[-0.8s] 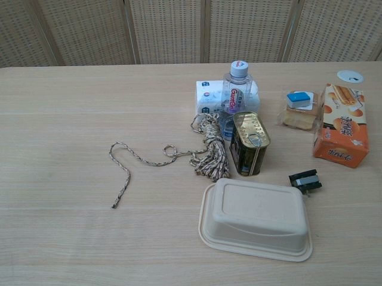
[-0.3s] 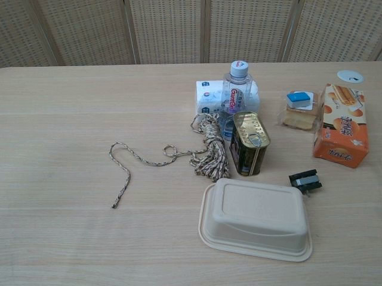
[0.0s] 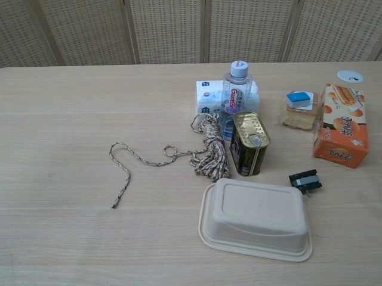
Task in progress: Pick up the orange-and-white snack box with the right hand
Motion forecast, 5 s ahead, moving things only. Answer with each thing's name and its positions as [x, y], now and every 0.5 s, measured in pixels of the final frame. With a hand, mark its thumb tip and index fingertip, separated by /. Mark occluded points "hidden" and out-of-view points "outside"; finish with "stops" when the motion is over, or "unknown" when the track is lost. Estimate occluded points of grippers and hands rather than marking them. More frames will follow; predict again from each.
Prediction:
orange-and-white snack box: [341, 125] [341, 125] [341, 125] [341, 125] [347, 125] [358, 124] [364, 123] [364, 123] [365, 121] [366, 118] [366, 118]
right robot hand: outside [353, 105]/[359, 52] [333, 116]/[344, 70] [318, 123]/[335, 83] [340, 127]/[364, 91] outside outside outside [374, 138]/[381, 102] outside [371, 140]/[381, 105]

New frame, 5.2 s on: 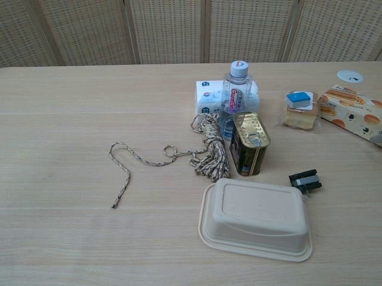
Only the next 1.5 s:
orange-and-white snack box: [366, 118] [372, 107] [381, 25] hidden

